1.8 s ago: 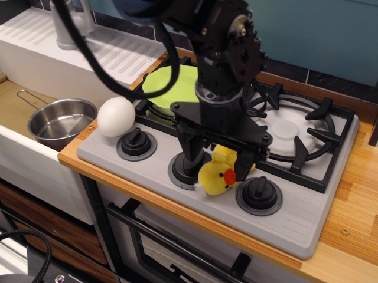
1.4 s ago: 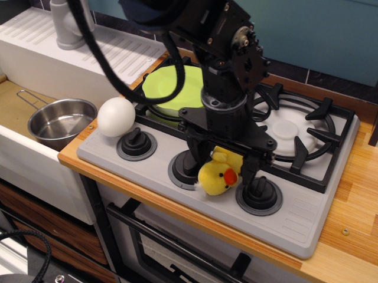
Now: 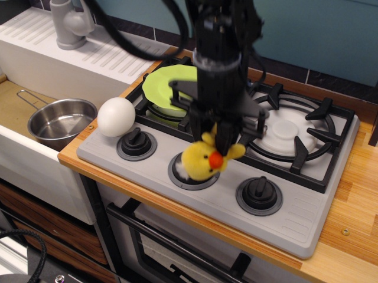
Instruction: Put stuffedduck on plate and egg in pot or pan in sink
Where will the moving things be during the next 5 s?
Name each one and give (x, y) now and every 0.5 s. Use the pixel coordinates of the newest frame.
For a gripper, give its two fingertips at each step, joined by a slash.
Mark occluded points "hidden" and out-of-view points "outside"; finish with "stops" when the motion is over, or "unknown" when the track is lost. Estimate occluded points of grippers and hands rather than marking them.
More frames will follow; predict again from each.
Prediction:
yellow stuffed duck: (210, 153) (211, 127) (211, 110) (197, 94) (183, 81) (179, 81) stops
black robot gripper: (201, 143)/(223, 153) (201, 119)/(224, 129) (201, 103)/(223, 112) (189, 87)/(209, 96) (176, 74)/(195, 83) (167, 75)/(191, 86) (159, 78)/(190, 92) (153, 81)/(189, 97) (153, 80)/(189, 97) (146, 80)/(183, 98) (135, 81)/(174, 101)

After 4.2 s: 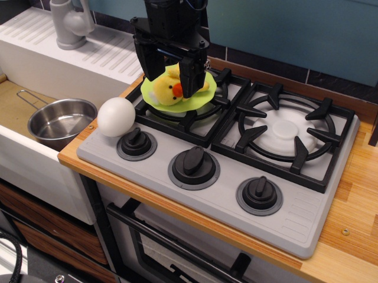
black robot gripper: (152, 80)/(189, 97) (142, 81)/(179, 99) (126, 83)/(164, 102) (102, 85)/(139, 104) (91, 88)/(128, 108) (92, 94)/(130, 112) (96, 97)/(132, 115) (93, 99)/(129, 118) (89, 103)/(125, 121) (90, 110)/(125, 127) (93, 116)/(128, 133)

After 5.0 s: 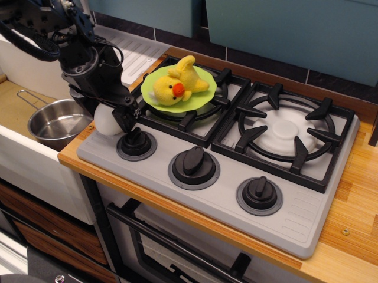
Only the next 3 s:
white egg: (112, 116) (109, 123) (82, 98) (65, 77) (63, 85) (63, 98) (62, 111)
black robot gripper: (93, 116)/(128, 133) (91, 124)/(126, 141) (67, 98)/(97, 114) (53, 77)/(77, 93) (52, 84)/(74, 101) (51, 96)/(73, 113) (51, 108)/(72, 125)

